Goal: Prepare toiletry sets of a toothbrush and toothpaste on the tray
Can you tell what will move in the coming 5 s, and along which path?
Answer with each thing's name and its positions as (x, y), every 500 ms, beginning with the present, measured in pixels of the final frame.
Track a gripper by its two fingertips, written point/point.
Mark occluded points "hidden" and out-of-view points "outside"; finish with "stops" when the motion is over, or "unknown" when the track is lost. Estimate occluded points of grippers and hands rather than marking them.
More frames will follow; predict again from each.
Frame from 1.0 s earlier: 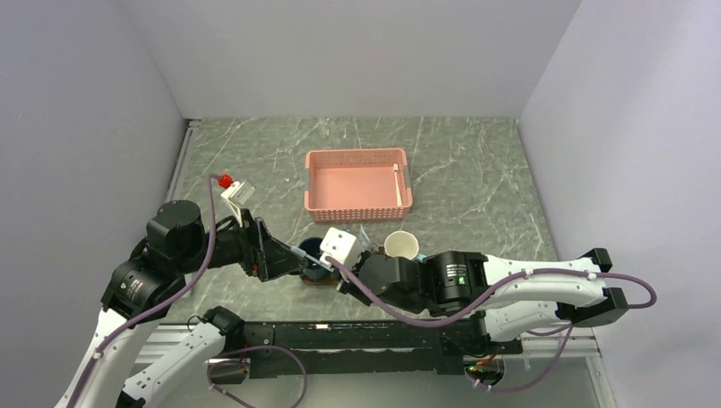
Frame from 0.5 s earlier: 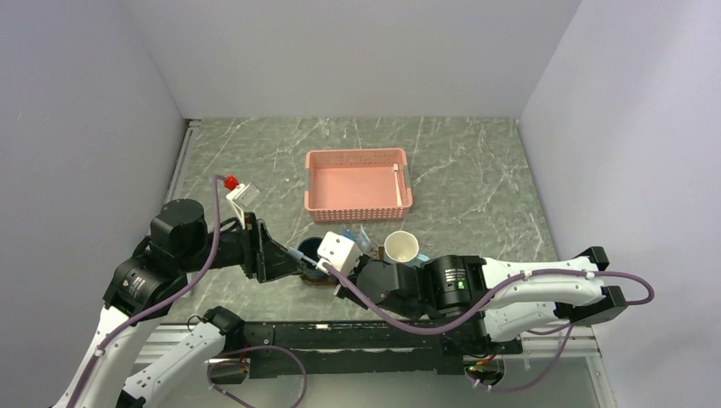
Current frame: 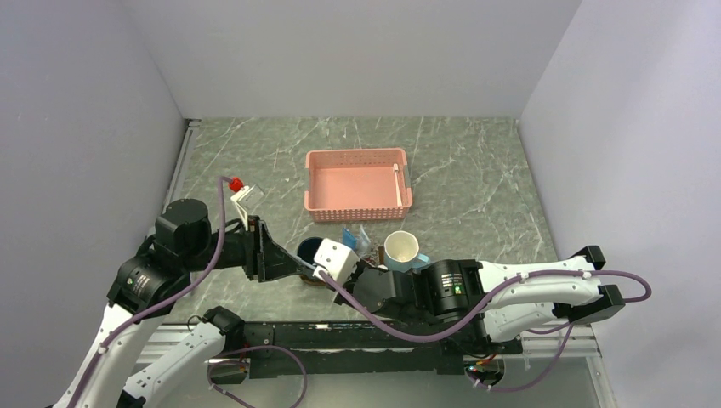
light blue toothbrush: (311, 266) (312, 268) (313, 259) (314, 255) (317, 258) (326, 255) (333, 252) (337, 256) (340, 260) stops
robot's left gripper: (300, 262)/(305, 266) (305, 265)/(307, 267) (299, 255)/(302, 257) (285, 248)/(289, 250) (301, 256)/(305, 259) (313, 253)/(318, 256) (321, 250)/(326, 253) (326, 254)/(331, 257) (332, 257)/(338, 260) stops
robot's right gripper: (335, 279)/(336, 278) (338, 283)/(341, 278) (348, 275)/(364, 253) (371, 243)/(392, 228) (380, 234)/(401, 223) (381, 236)/(401, 225) (385, 237)/(406, 227) stops

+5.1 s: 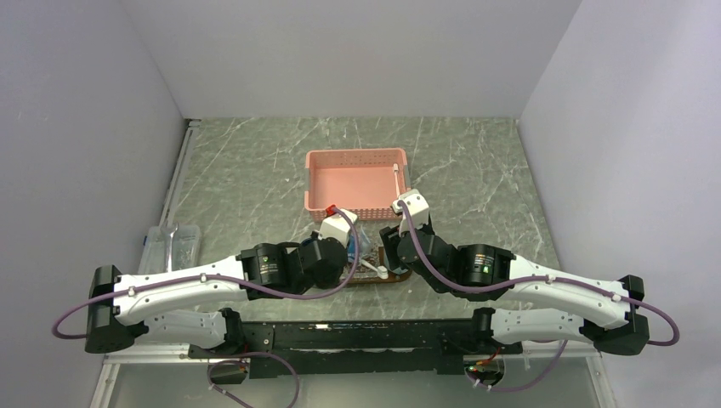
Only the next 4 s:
robot's left gripper: (338, 257)/(343, 260) (336, 258)/(344, 262) (335, 260)/(347, 267) (334, 256)/(350, 265) (326, 241)/(353, 258) (281, 211)/(315, 222) (251, 198)/(288, 203) (229, 191)/(268, 192) (233, 196)/(271, 199)
robot's right gripper: (386, 241)/(406, 231) (385, 242)/(407, 232) (385, 244)/(406, 233) (384, 244)/(407, 233) (383, 243)/(408, 231) (400, 211)/(431, 205) (437, 182)/(469, 188) (446, 181)/(481, 189) (447, 185)/(481, 192)

